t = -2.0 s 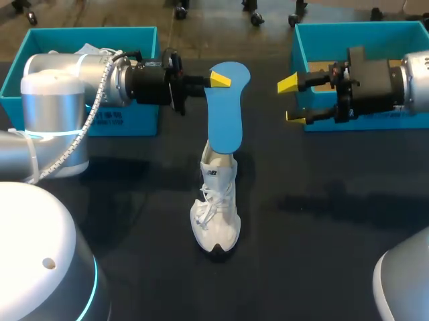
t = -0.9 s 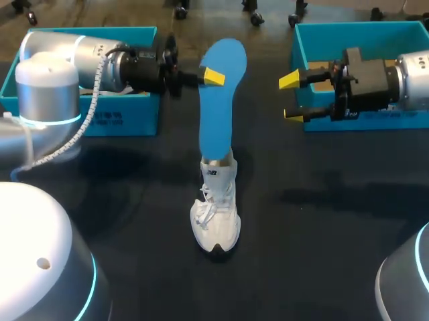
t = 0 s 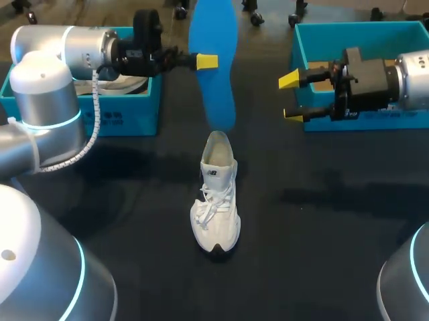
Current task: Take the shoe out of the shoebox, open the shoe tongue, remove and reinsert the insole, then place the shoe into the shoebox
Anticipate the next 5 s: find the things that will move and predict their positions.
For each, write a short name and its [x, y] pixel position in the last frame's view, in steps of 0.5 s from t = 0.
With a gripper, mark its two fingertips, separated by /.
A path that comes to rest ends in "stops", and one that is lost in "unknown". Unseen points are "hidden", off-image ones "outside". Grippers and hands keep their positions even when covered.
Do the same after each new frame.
black and blue insole: [215, 57] [213, 53] [213, 54] [214, 66] [217, 76] [220, 86] [225, 93] [236, 94] [242, 93] [248, 92] [252, 93]
robot's left gripper: [218, 60]/[217, 61] [217, 61]/[217, 63] [219, 60]/[219, 63] [220, 68]/[219, 71] [218, 73]/[218, 75] [221, 87]/[221, 89] [227, 91]/[228, 92] [238, 91]/[238, 92] [249, 90]/[249, 91] [250, 88]/[250, 89] [246, 78]/[247, 95]
robot's right gripper: [279, 87]/[284, 113] [279, 87]/[284, 113] [279, 87]/[284, 113] [279, 86]/[284, 113] [279, 86]/[284, 112] [275, 88]/[280, 113] [255, 85]/[260, 111] [247, 96]/[249, 109] [243, 100]/[244, 109] [243, 102]/[244, 107] [246, 103]/[246, 104]

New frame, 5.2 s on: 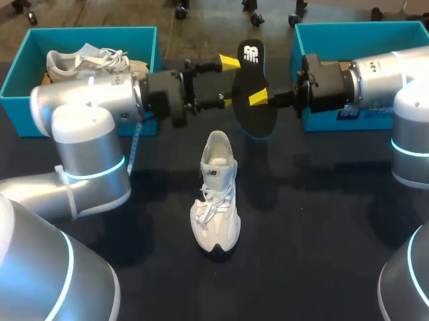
black and blue insole: [253, 93] [260, 72] [252, 57] [254, 60] [256, 64] [255, 68] [249, 75] [243, 82] [235, 83] [231, 88] [230, 91]
robot's left gripper: [238, 65]/[239, 93] [213, 63]/[212, 101] [199, 74]/[192, 112] [201, 73]/[192, 111] [200, 74]/[191, 112] [194, 86]/[183, 123] [185, 111]/[172, 145] [181, 129]/[168, 160] [181, 141]/[172, 171] [182, 145]/[177, 174] [182, 146]/[177, 175]
robot's right gripper: [250, 103]/[250, 104] [256, 88]/[256, 89] [249, 80]/[249, 80] [248, 80]/[248, 80] [251, 84]/[251, 84] [251, 98]/[251, 97] [239, 105]/[239, 105] [238, 107]/[238, 107] [229, 108]/[230, 108] [225, 112]/[225, 112] [225, 115]/[225, 114]

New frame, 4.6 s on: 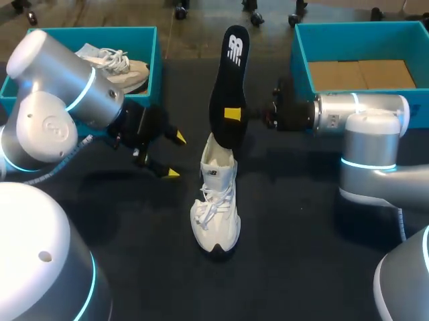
black and blue insole: [230, 90] [229, 92] [228, 95] [228, 100] [230, 102] [233, 104] [229, 99] [224, 101] [219, 104] [216, 110] [216, 120]
robot's left gripper: [182, 146]/[177, 175] [182, 147]/[177, 176] [181, 149]/[177, 177] [185, 148]/[182, 176] [188, 150]/[185, 178] [188, 151]/[185, 178] [189, 151]/[187, 178] [189, 150]/[187, 176] [188, 150]/[186, 176] stops
robot's right gripper: [225, 113]/[225, 113] [224, 115]/[224, 114] [222, 118]/[222, 118] [222, 123]/[222, 123] [224, 123]/[224, 123] [226, 126]/[226, 126] [223, 122]/[223, 121] [220, 122]/[220, 122] [215, 125]/[215, 124] [212, 133]/[212, 132] [211, 141]/[211, 141]

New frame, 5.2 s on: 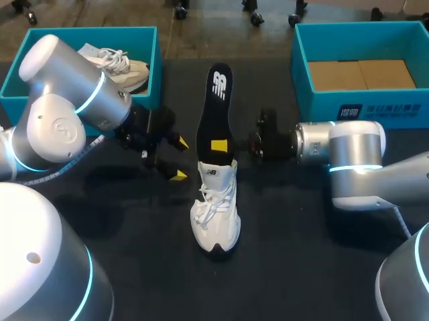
black and blue insole: [216, 124] [217, 134] [217, 132] [217, 131] [217, 131] [218, 134] [219, 140] [219, 146] [219, 145] [217, 152] [216, 159]
robot's right gripper: [211, 145]/[211, 145] [211, 154]/[211, 154] [211, 152]/[211, 151] [211, 150]/[211, 148] [212, 143]/[212, 140] [215, 143]/[215, 143] [212, 156]/[212, 155] [213, 153]/[213, 151] [214, 146]/[214, 145] [211, 152]/[211, 152] [209, 159]/[209, 159]

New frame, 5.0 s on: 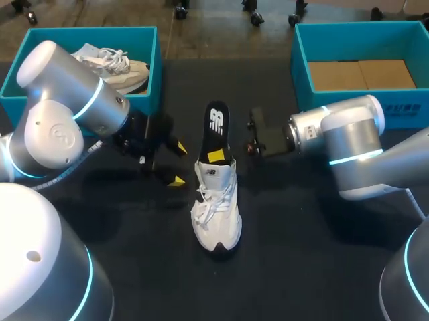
black and blue insole: [216, 159] [217, 162] [217, 166] [218, 169] [219, 170] [219, 172] [219, 176] [219, 180] [218, 182] [217, 188] [218, 189]
robot's right gripper: [209, 159]/[209, 159] [211, 152]/[212, 151] [213, 151]/[213, 151] [209, 165]/[210, 165] [209, 158]/[210, 158] [214, 149]/[215, 149] [212, 159]/[212, 160] [210, 157]/[211, 157] [213, 150]/[214, 150] [211, 159]/[211, 159] [208, 161]/[210, 162]

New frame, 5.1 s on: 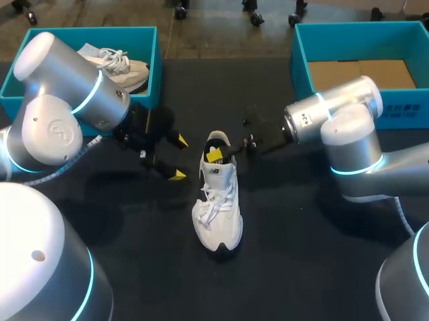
robot's right gripper: [208, 159]/[210, 160] [210, 153]/[212, 154] [214, 151]/[217, 152] [220, 147]/[220, 147] [213, 147]/[215, 148] [209, 140]/[213, 141] [205, 120]/[213, 120] [212, 125]/[212, 125] [223, 124]/[223, 124] [225, 120]/[225, 120] [229, 121]/[229, 121]

